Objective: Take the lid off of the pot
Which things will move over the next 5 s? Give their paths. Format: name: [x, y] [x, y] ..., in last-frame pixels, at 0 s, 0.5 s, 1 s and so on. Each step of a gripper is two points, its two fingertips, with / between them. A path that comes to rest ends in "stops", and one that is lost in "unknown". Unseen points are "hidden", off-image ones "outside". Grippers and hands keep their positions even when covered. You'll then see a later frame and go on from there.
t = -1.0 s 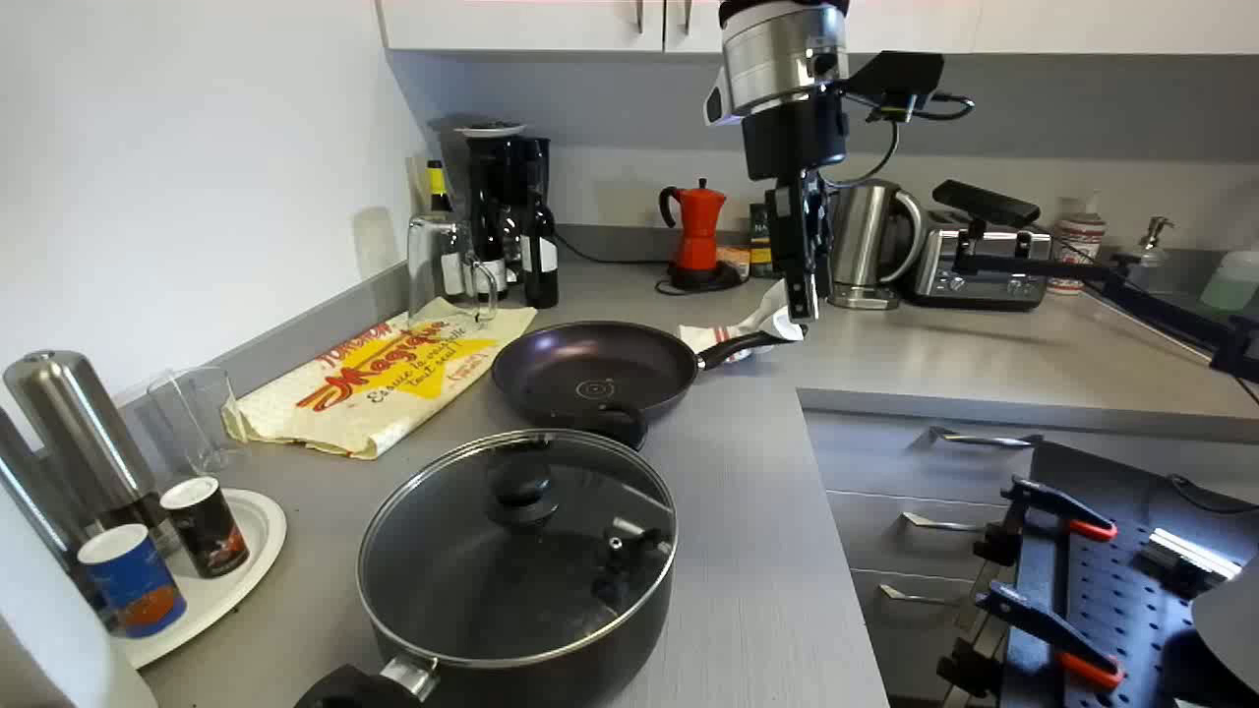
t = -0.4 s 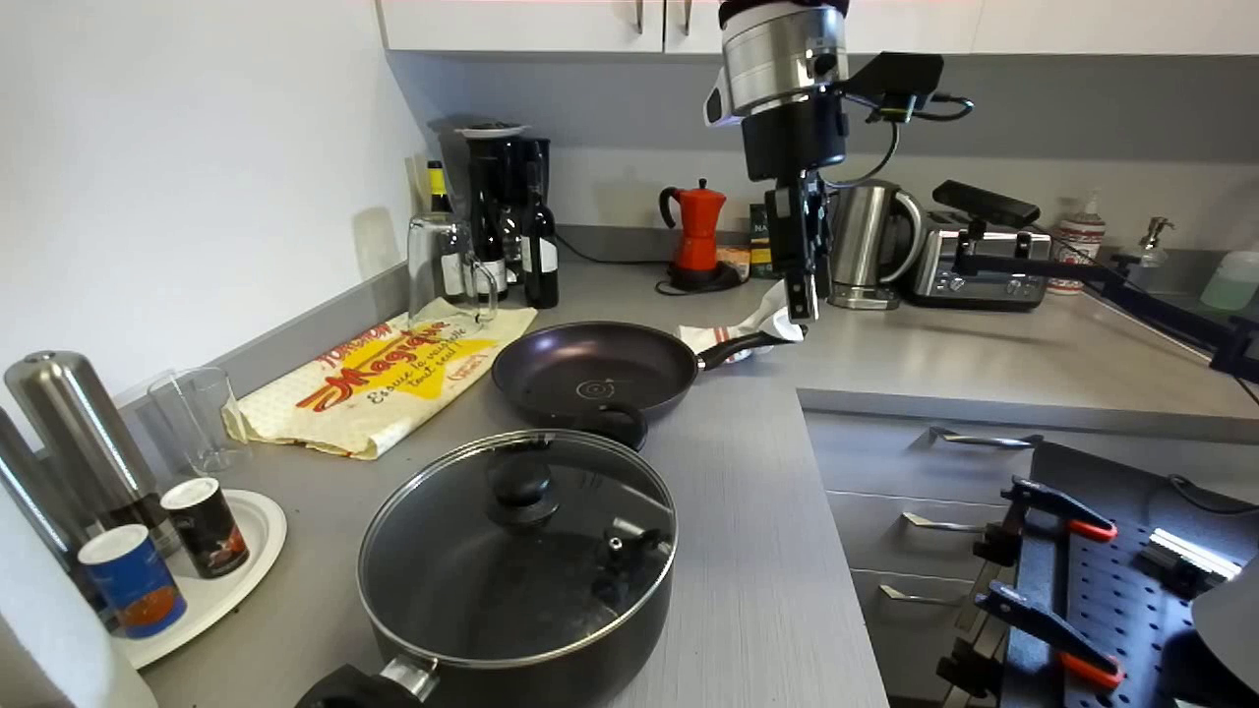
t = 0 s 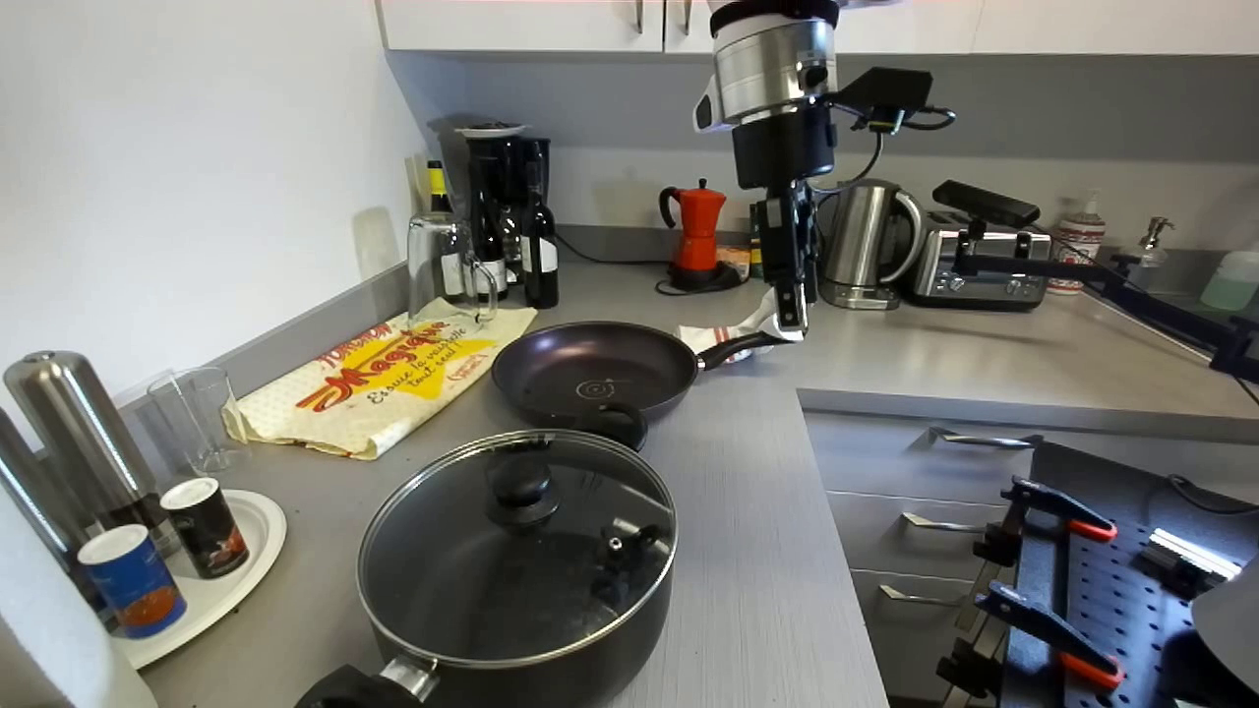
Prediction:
glass lid with black knob: [517, 543] [517, 543] [517, 543] [516, 543] [502, 551] [479, 569] [468, 571] [463, 543] [502, 485] [575, 429] [637, 389]
large black pot: [517, 574] [517, 574] [517, 574] [516, 575] [501, 584] [479, 598] [468, 605] stops
gripper: [804, 303]/[791, 332] [738, 342]/[735, 382] [647, 385]/[652, 447] [570, 438]/[576, 507] [526, 464]/[529, 531] [503, 487]/[502, 523] [494, 493]/[493, 530] [474, 464]/[473, 502] [509, 408]/[508, 438] [583, 376]/[582, 397] [644, 343]/[644, 356]

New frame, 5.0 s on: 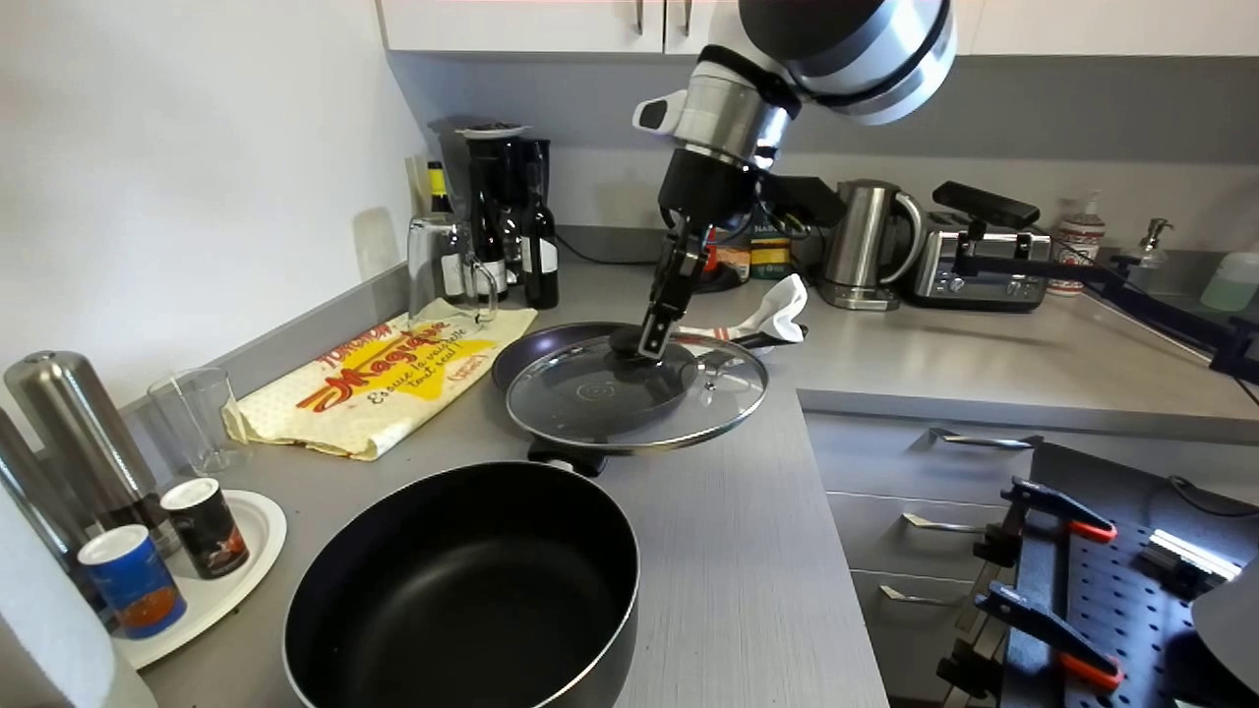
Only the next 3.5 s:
glass lid with black knob: [637, 389] [704, 410] [731, 436] [755, 463] [746, 495] [718, 511] [707, 513] [706, 513]
gripper: [644, 343]/[644, 356] [709, 365]/[712, 378] [756, 390]/[759, 404] [764, 419]/[766, 434] [752, 454]/[754, 471] [730, 469]/[730, 486] [722, 463]/[722, 483] [718, 442]/[720, 474]

